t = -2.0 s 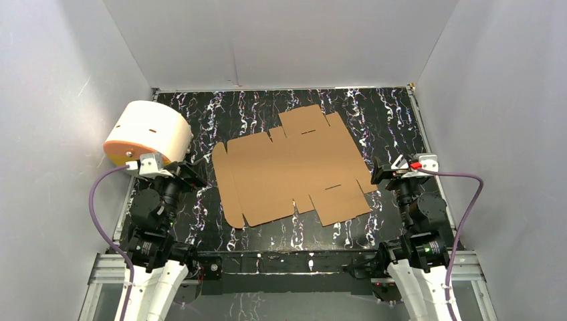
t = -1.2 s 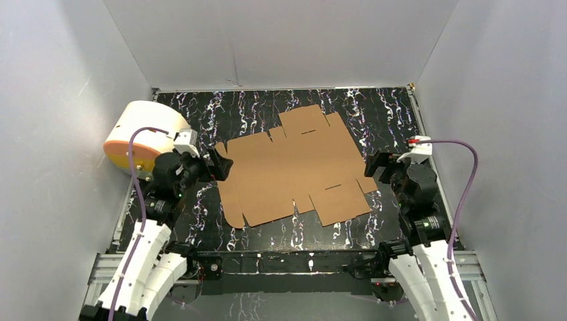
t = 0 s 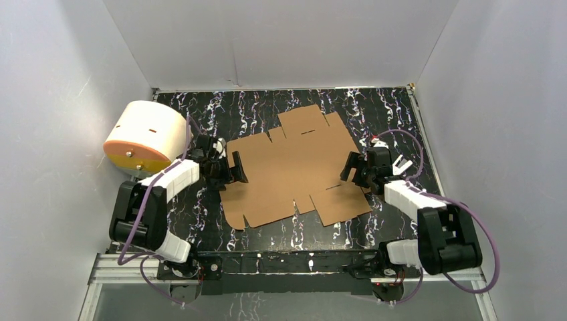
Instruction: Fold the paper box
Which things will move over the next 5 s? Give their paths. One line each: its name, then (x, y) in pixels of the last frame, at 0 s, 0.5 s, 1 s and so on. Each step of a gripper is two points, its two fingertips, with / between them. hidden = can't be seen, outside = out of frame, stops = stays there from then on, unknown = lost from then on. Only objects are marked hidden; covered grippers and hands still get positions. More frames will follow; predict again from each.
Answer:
flat brown cardboard box blank: (291, 168) (287, 169) (277, 174) (277, 174) (275, 174) (274, 175) (276, 181) (276, 181) (276, 181) (278, 182) (281, 186)
robot's left gripper: (226, 189)/(247, 181) (236, 206)/(257, 198) (248, 220)/(269, 213) (227, 167)/(251, 163) (223, 167)/(246, 163) (227, 185)/(250, 178) (240, 211)/(262, 202) (237, 191)/(260, 184) (219, 174)/(242, 167) (223, 188)/(245, 180) (231, 208)/(250, 197)
robot's right gripper: (342, 173)/(363, 180) (334, 154)/(354, 159) (321, 141)/(338, 143) (326, 152)/(345, 154) (324, 174)/(341, 178) (324, 169)/(342, 173) (324, 156)/(343, 159) stops

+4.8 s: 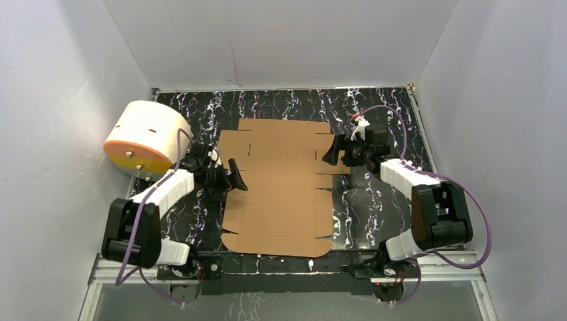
flat brown cardboard box blank: (281, 185) (281, 186) (281, 186) (282, 190) (285, 200) stops
robot's left gripper: (226, 199)/(247, 189) (230, 198)/(250, 187) (233, 164)/(255, 156) (236, 173)/(256, 165) (235, 192)/(255, 183) (229, 148)/(248, 138) (229, 144)/(247, 134) (236, 143)/(251, 134) (238, 140)/(248, 133) (246, 133)/(254, 127) (254, 141)/(262, 135)
robot's right gripper: (323, 157)/(341, 158) (318, 158)/(335, 157) (311, 152)/(327, 152) (312, 157)/(329, 157) (317, 168)/(335, 168) (311, 145)/(327, 144) (303, 147)/(318, 146) (301, 146)/(317, 145) stops

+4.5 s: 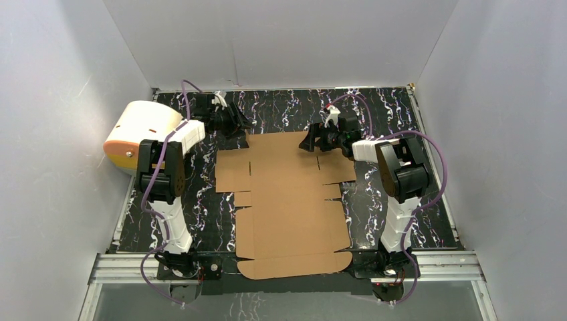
robot's left gripper: (246, 133)/(254, 127) (254, 140)/(262, 135) (248, 142)/(259, 135) (228, 156)/(245, 149) (214, 178)/(232, 169) (212, 187)/(231, 177) (217, 186)/(233, 178) (228, 178)/(243, 172) (237, 176)/(253, 171) (240, 168)/(254, 162) (250, 165)/(263, 160)
robot's right gripper: (299, 145)/(314, 144) (299, 145)/(314, 143) (299, 147)/(315, 145) (299, 159)/(314, 157) (293, 173)/(307, 170) stops

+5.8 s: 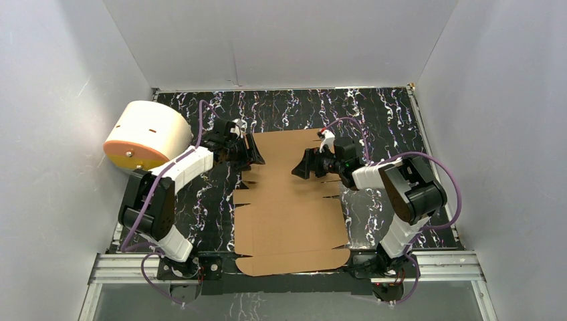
robot's left gripper: (251, 167)/(264, 162) (239, 164)/(254, 158) (228, 191)/(245, 183) (229, 198)/(248, 189) (234, 199)/(250, 192) (242, 188)/(255, 181) (243, 191)/(258, 184) (229, 199)/(245, 191) (235, 198)/(246, 193) (251, 189)/(260, 185) (257, 193)/(267, 189)
robot's right gripper: (292, 171)/(306, 167) (294, 173)/(309, 170) (294, 183)/(308, 179) stops

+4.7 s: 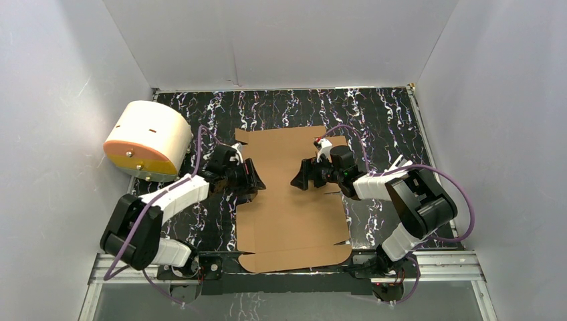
robot's left gripper: (255, 191)/(265, 187) (253, 185)/(266, 181) (251, 154)/(270, 149) (260, 156)/(278, 151) (262, 156)/(280, 153) stops
robot's right gripper: (291, 182)/(306, 177) (292, 183)/(307, 177) (306, 141)/(325, 136) (325, 129)/(339, 131) (320, 129)/(334, 132) (315, 129)/(328, 131) (314, 129)/(327, 131) (312, 125)/(325, 127) (301, 114)/(315, 115) (308, 119)/(322, 121) (318, 111)/(332, 112)

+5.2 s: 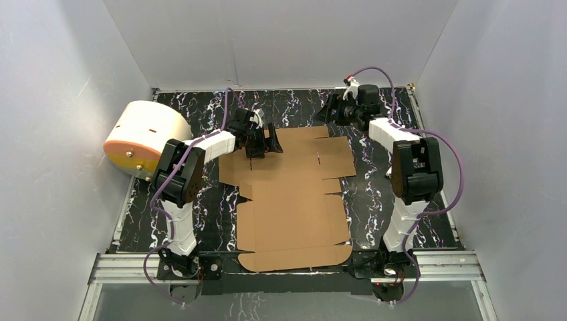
robot's left gripper: (265, 156)/(282, 152) (265, 156)/(283, 151) (265, 155)/(283, 150) (257, 147)/(275, 140) (234, 138)/(252, 129) (211, 134)/(233, 125) (203, 148)/(226, 140) (200, 155)/(223, 148) (197, 154)/(221, 148) (192, 149)/(217, 143) (192, 149)/(216, 143)
robot's right gripper: (315, 117)/(329, 118) (335, 131)/(349, 136) (343, 136)/(357, 142) (341, 129)/(355, 134) (339, 129)/(353, 134) (340, 127)/(354, 131) (342, 130)/(357, 134) (342, 142)/(357, 145) (342, 142)/(358, 145) (343, 149)/(358, 152) (344, 157)/(359, 158)

